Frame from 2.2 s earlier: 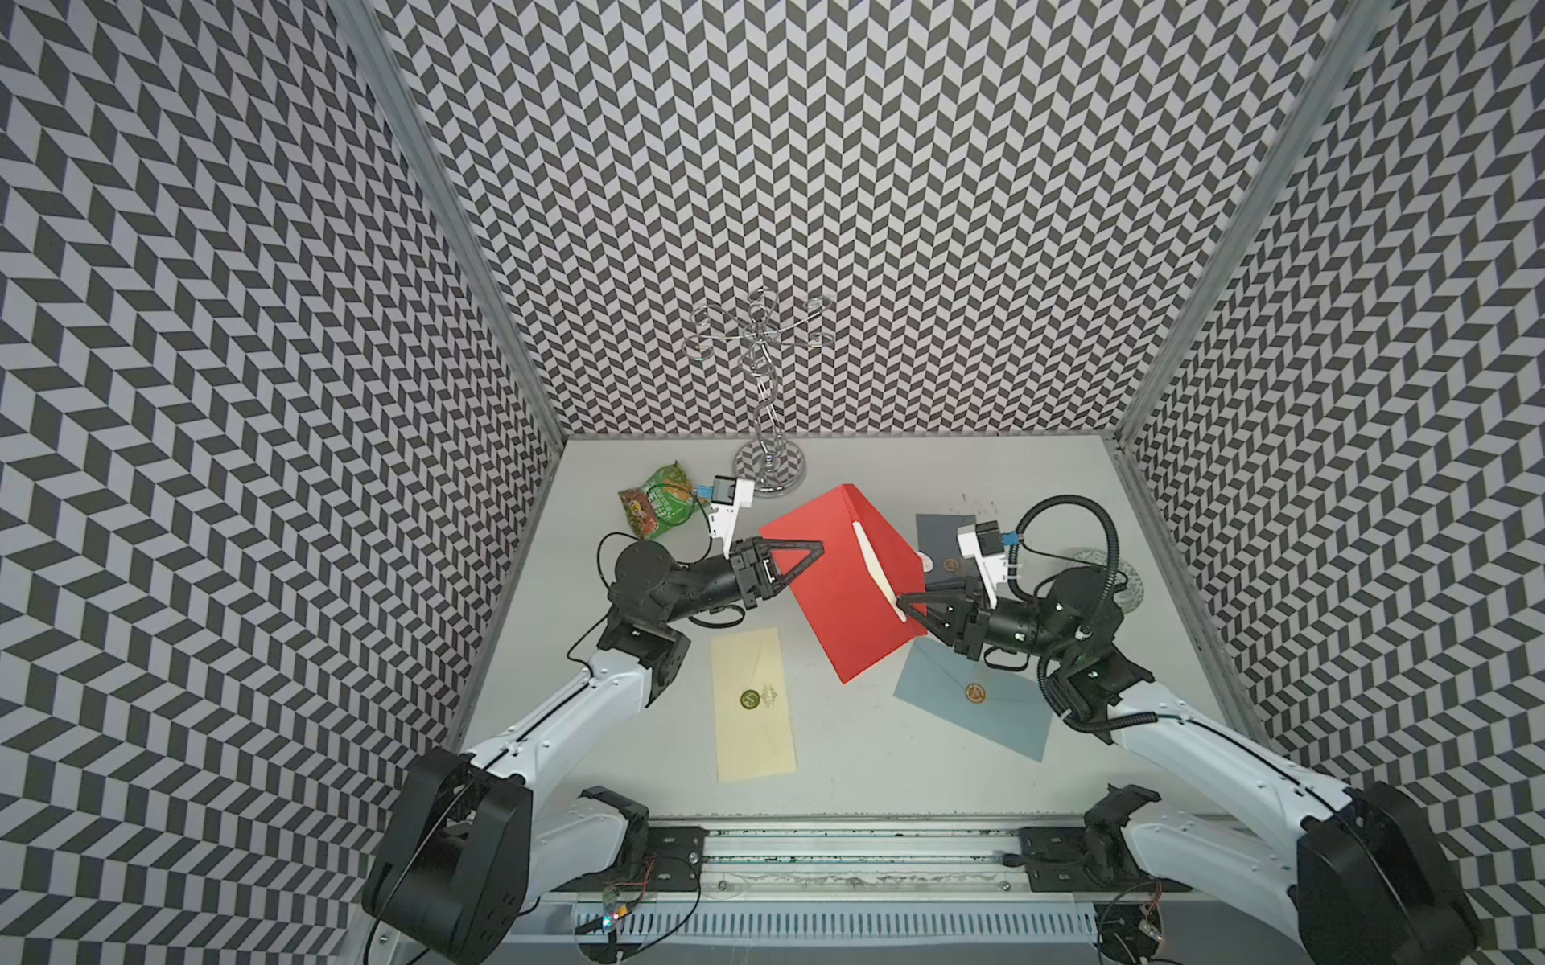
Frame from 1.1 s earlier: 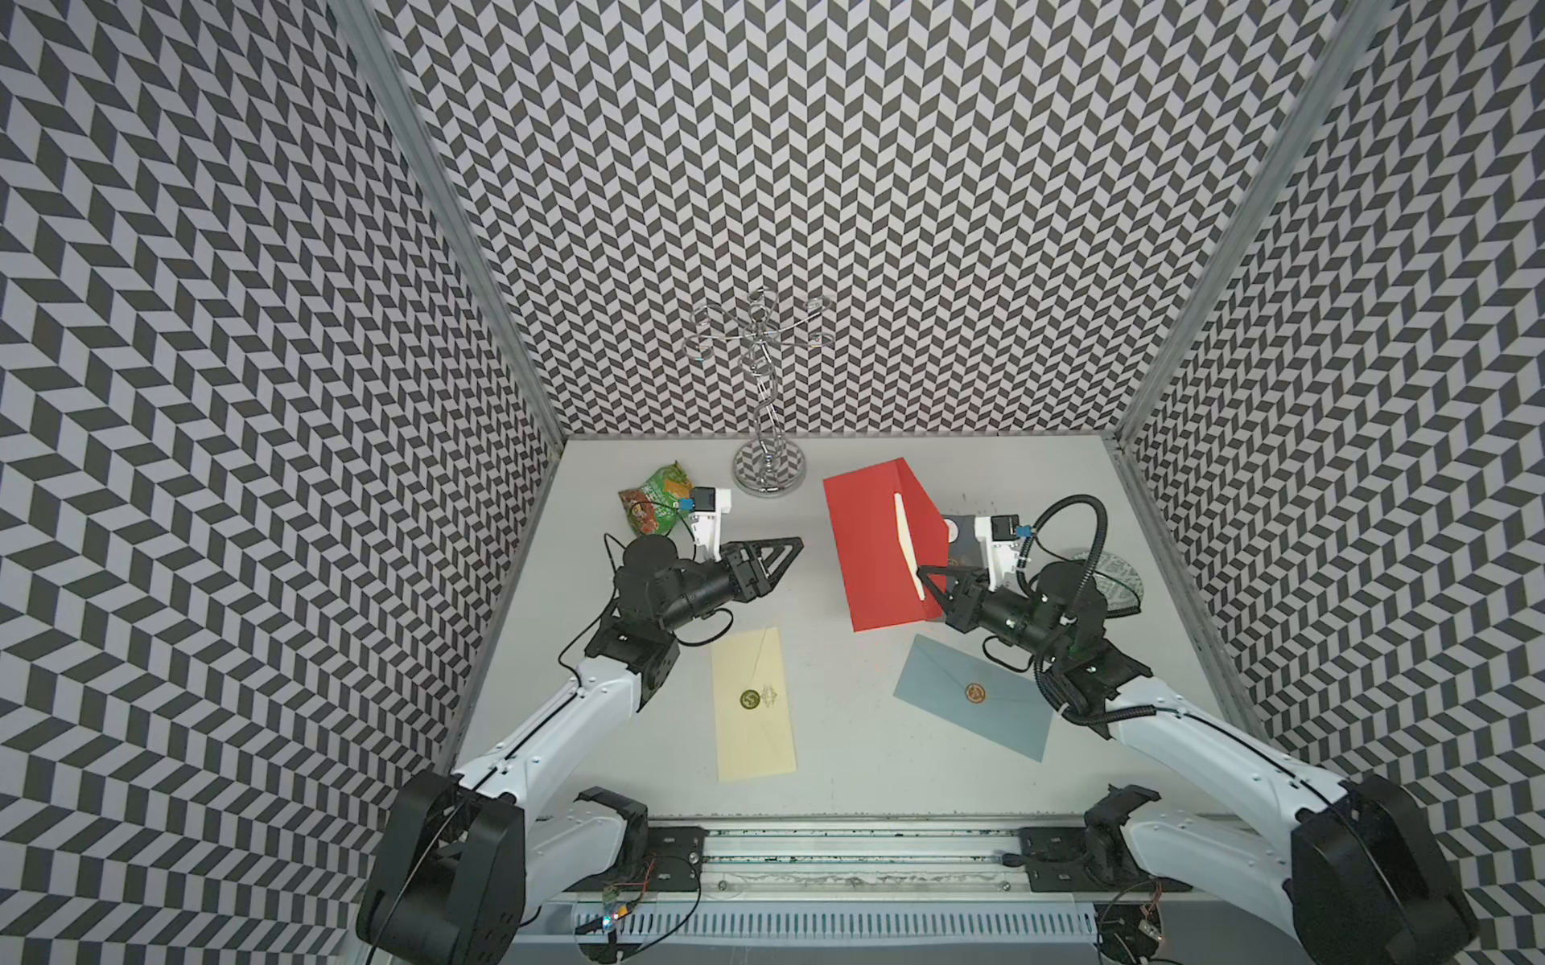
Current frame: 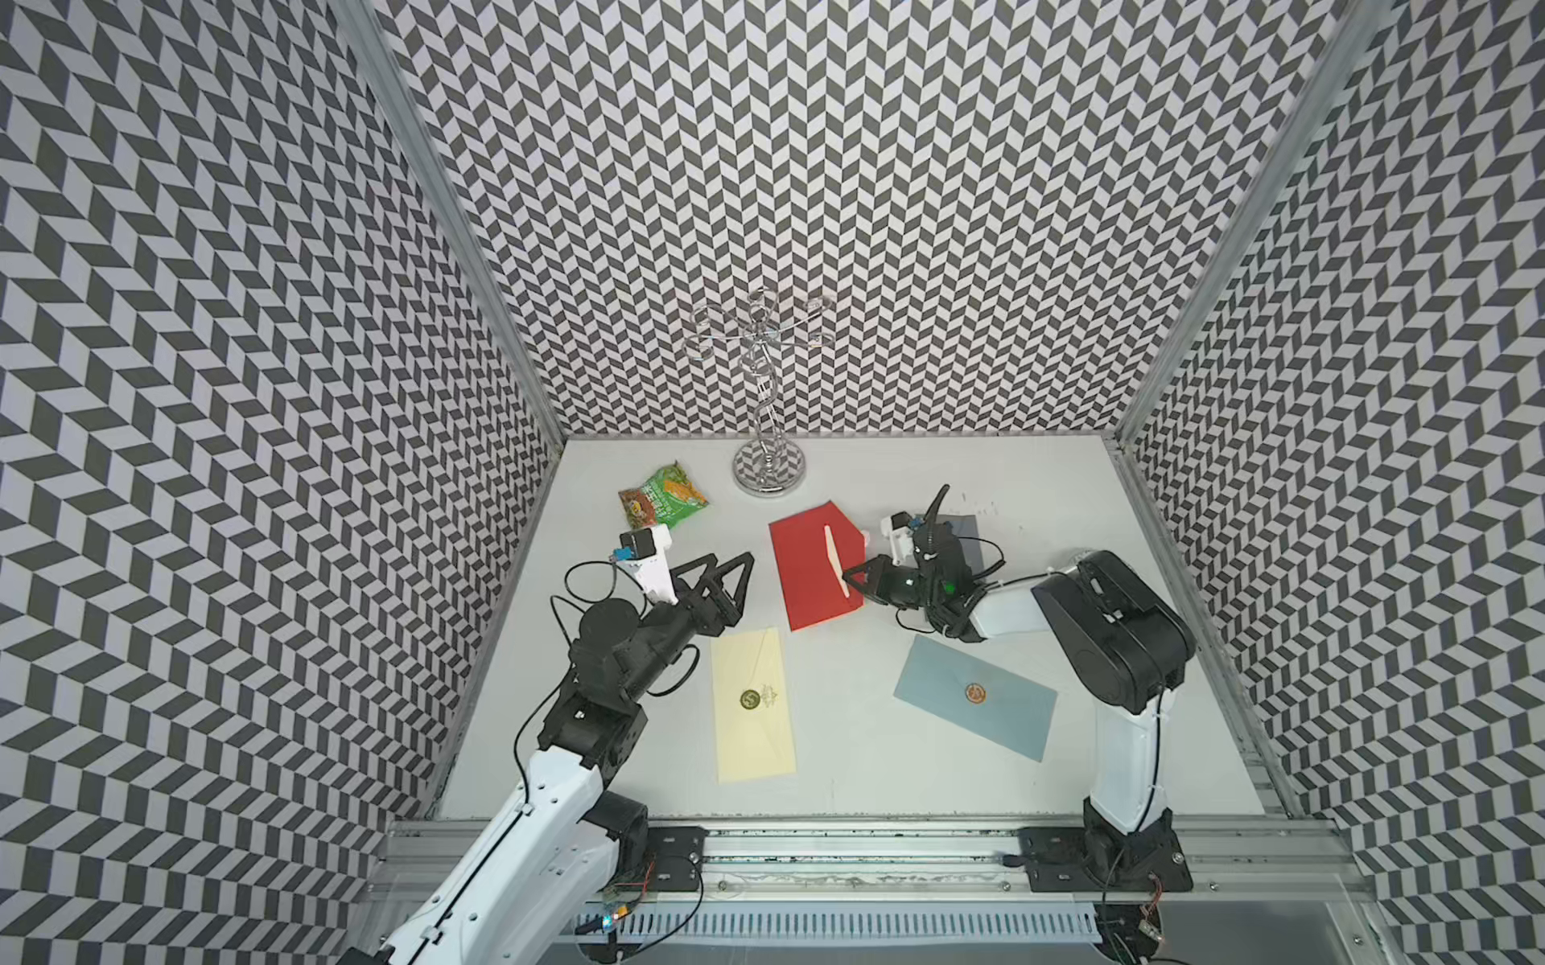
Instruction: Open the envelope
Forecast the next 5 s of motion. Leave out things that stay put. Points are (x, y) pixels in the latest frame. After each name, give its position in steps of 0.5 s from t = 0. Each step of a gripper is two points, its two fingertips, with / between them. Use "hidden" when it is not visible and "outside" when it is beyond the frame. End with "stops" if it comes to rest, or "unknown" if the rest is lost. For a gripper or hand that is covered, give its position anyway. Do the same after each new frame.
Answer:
red envelope: (816, 565) (804, 554) (794, 552) stops
gray envelope: (951, 567) (951, 567) (951, 567) (951, 567) (951, 567) (951, 567) (951, 567) (950, 567) (940, 567) (934, 567) (911, 580)
robot's left gripper: (716, 557)/(751, 557) (718, 561)/(752, 560) (720, 562)/(754, 561) (721, 563)/(755, 562) (725, 565)/(762, 565) (782, 589)/(822, 592) (862, 599)/(902, 613) (895, 586)/(935, 595) (906, 570)/(944, 575) (904, 569)/(940, 573) (880, 596)/(917, 599)
robot's right gripper: (844, 573)/(845, 573) (822, 567)/(824, 568) (818, 566)/(820, 567) (815, 560)/(830, 567) (879, 549)/(903, 555) (940, 585)/(966, 595) (957, 582)/(985, 594) (960, 570)/(986, 582) (950, 577)/(972, 587) (942, 580)/(962, 590) (926, 585)/(943, 595)

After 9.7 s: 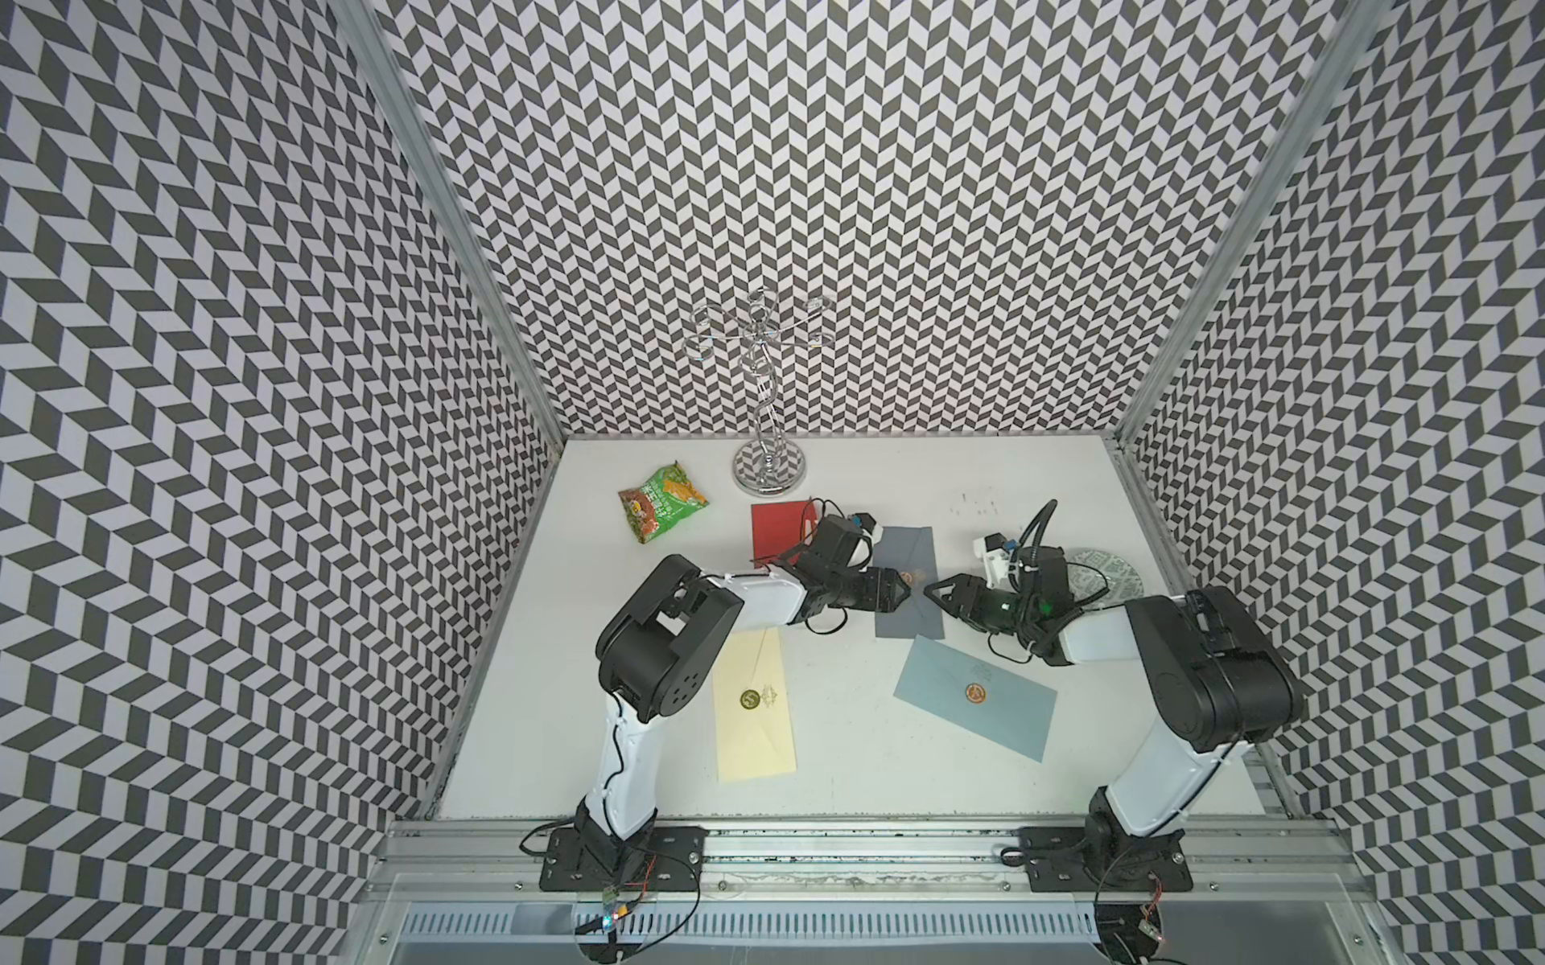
robot's left gripper: (878, 590)/(910, 593) (875, 588)/(907, 589) (875, 587)/(907, 588) (875, 587)/(906, 588) (883, 596)/(913, 596) (884, 597)/(914, 597) (882, 600)/(912, 600) (872, 573)/(904, 575) (831, 540)/(862, 540) (850, 528)/(863, 533) (857, 535)/(863, 538)
robot's right gripper: (923, 590)/(939, 600) (921, 590)/(933, 599) (922, 579)/(931, 590) (925, 580)/(929, 595) (924, 579)/(928, 595) (925, 589)/(927, 592) (927, 589)/(929, 590) (937, 572)/(938, 572) (933, 570)/(934, 569) (917, 587)/(917, 586) (917, 585)/(918, 585)

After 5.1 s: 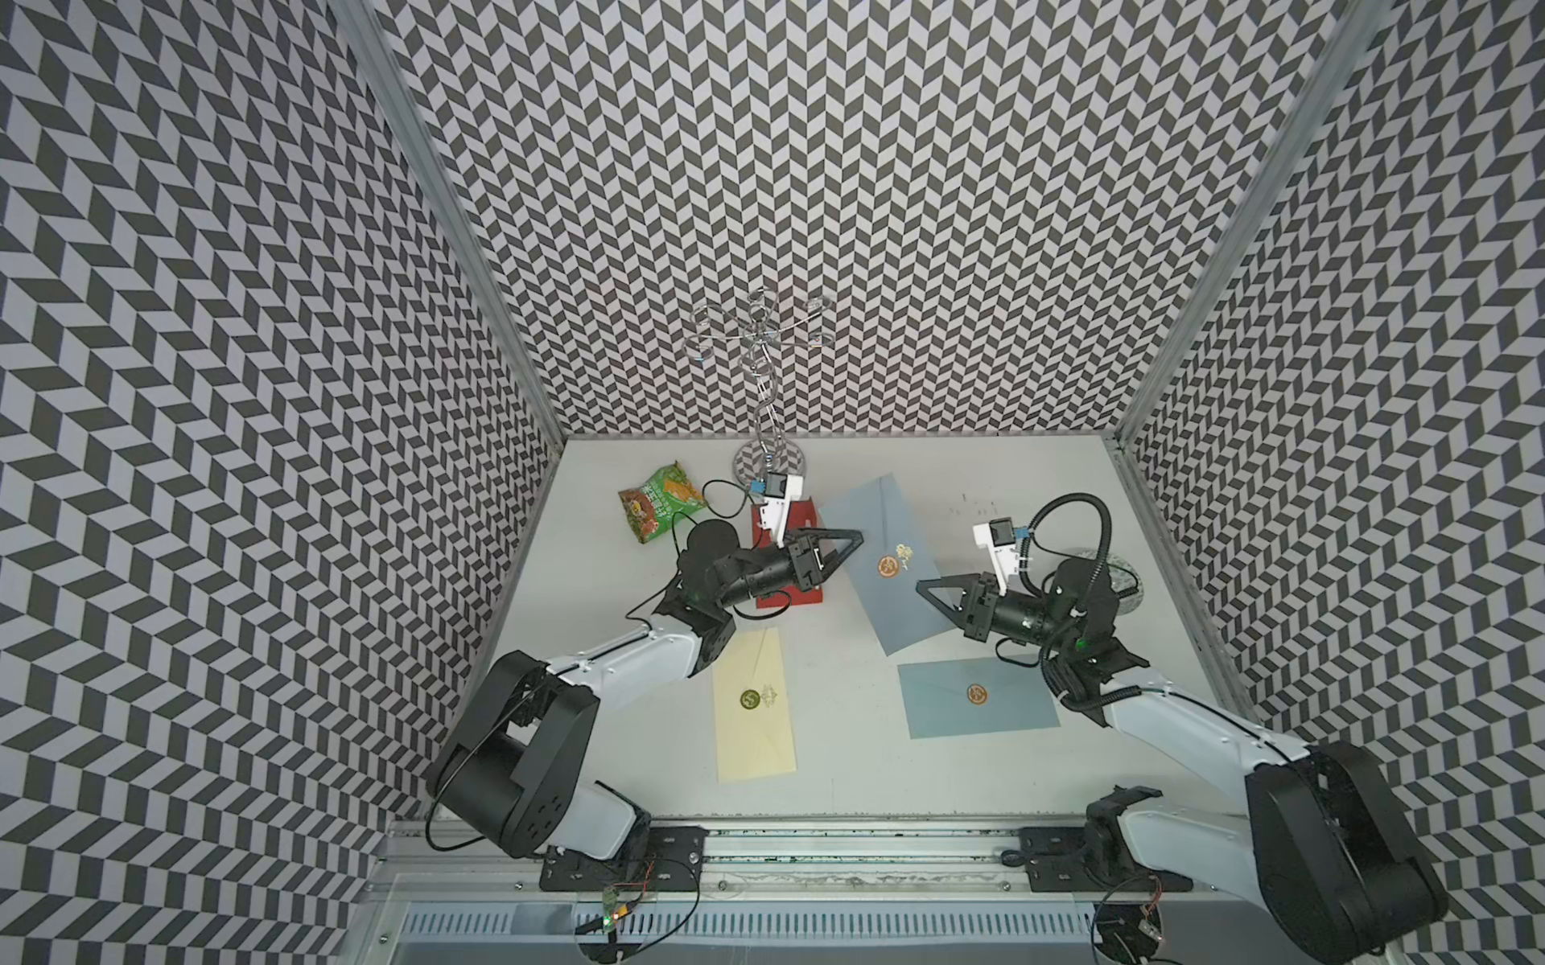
robot's left gripper: (857, 536)/(862, 538) (857, 536)/(858, 537) (859, 542)/(860, 542) (876, 553)/(878, 553) stops
robot's right gripper: (917, 585)/(918, 585) (916, 585)/(920, 582) (926, 559)/(945, 558) (945, 545)/(965, 557) (903, 550)/(935, 547) stops

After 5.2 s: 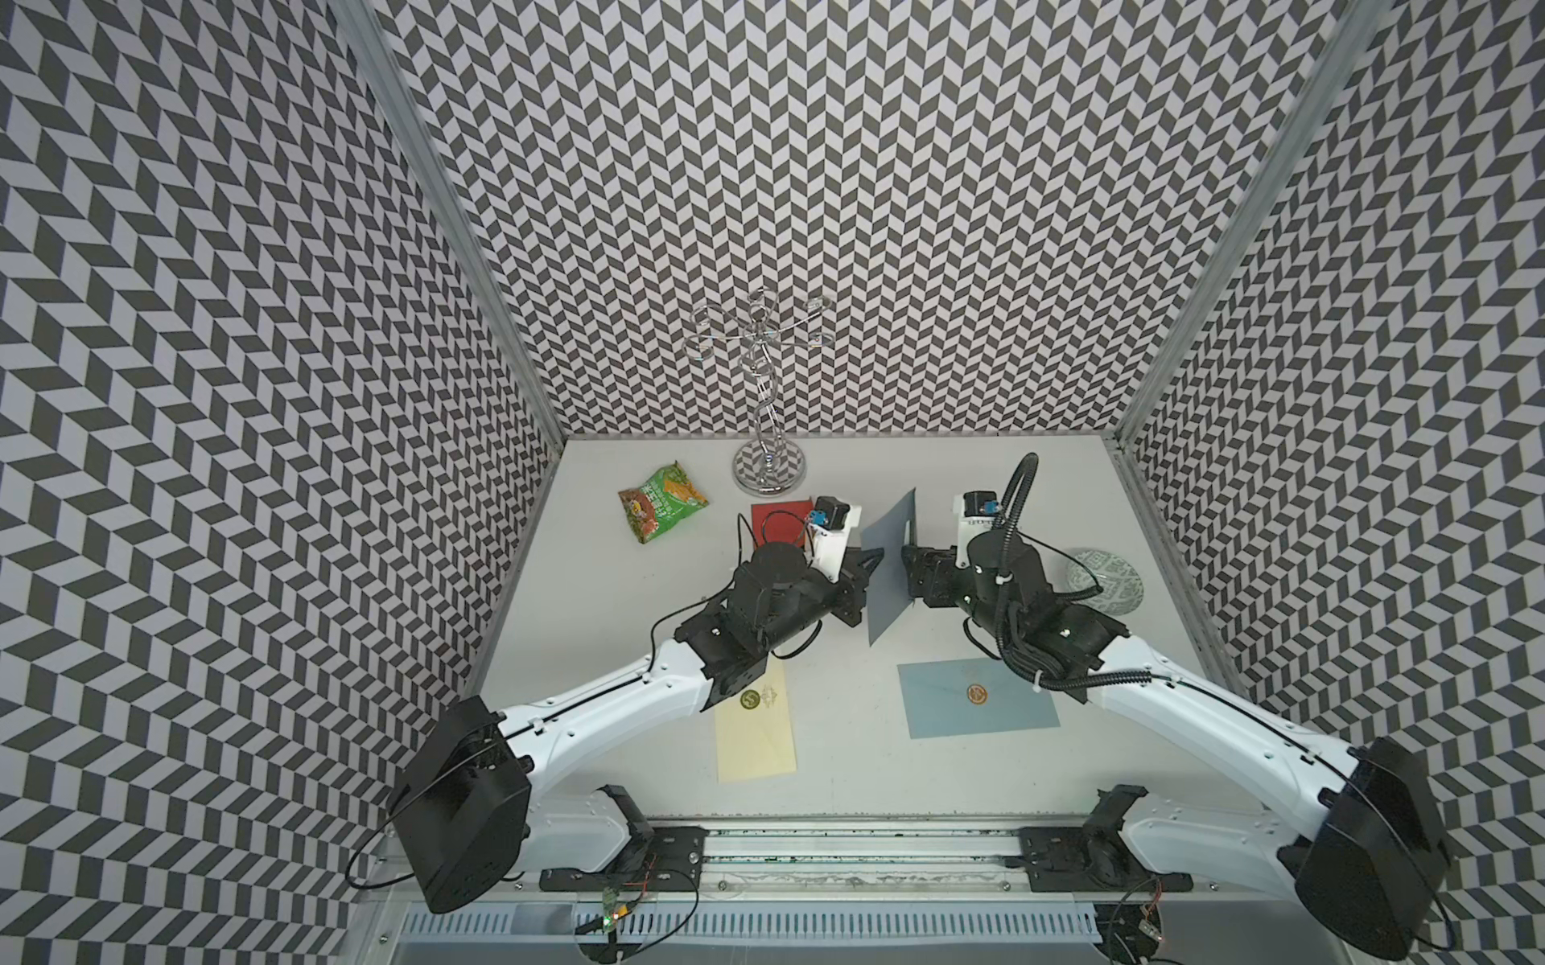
robot's left gripper: (881, 551)/(883, 552) (881, 551)/(882, 551) (860, 536)/(861, 537) (845, 533)/(845, 534) (841, 532)/(842, 533) (825, 531)/(839, 534) (808, 535)/(825, 538) (805, 538)/(822, 541) (804, 542)/(822, 545) (804, 543)/(822, 546) (813, 549)/(831, 553)
robot's right gripper: (904, 549)/(949, 550) (940, 539)/(978, 543) (925, 571)/(955, 568) (922, 574)/(935, 569) (922, 575)/(925, 573) (940, 561)/(941, 561) (929, 589)/(930, 589) (904, 562)/(905, 563) (893, 561)/(900, 565) (919, 552)/(938, 561) (942, 603)/(967, 616)

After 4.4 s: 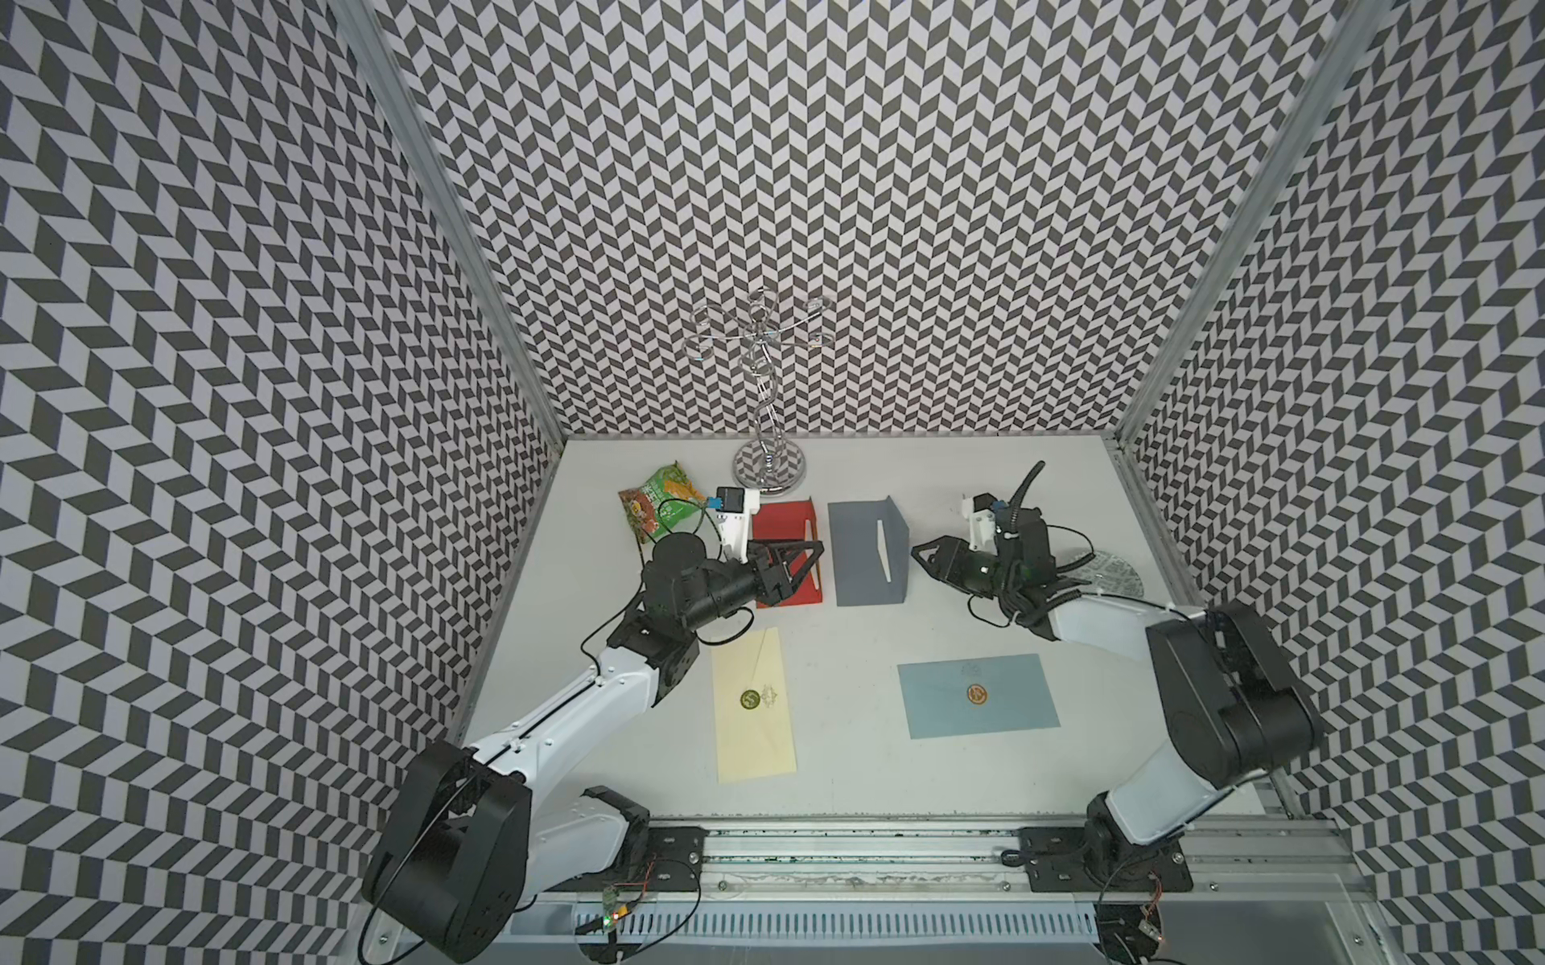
light blue envelope: (978, 697) (978, 697) (978, 697) (977, 697) (976, 696) (975, 695) (968, 692) (963, 690) (960, 689) (951, 688) (942, 686)
robot's left gripper: (804, 543)/(822, 546) (811, 547)/(828, 551) (822, 552)/(840, 557) (832, 560)/(852, 567) (832, 561)/(853, 568) (830, 559)/(850, 565) (828, 563)/(849, 570) (828, 564)/(849, 570) (828, 563)/(849, 570) (823, 566)/(845, 573) (841, 587)/(863, 596)
robot's right gripper: (911, 550)/(927, 559) (943, 591)/(966, 604) (942, 620)/(967, 633) (945, 640)/(970, 652) (926, 666)/(952, 675) (927, 661)/(953, 670) (921, 659)/(947, 668) (922, 647)/(949, 654) (925, 674)/(953, 682) (897, 681)/(921, 685) (929, 623)/(955, 632)

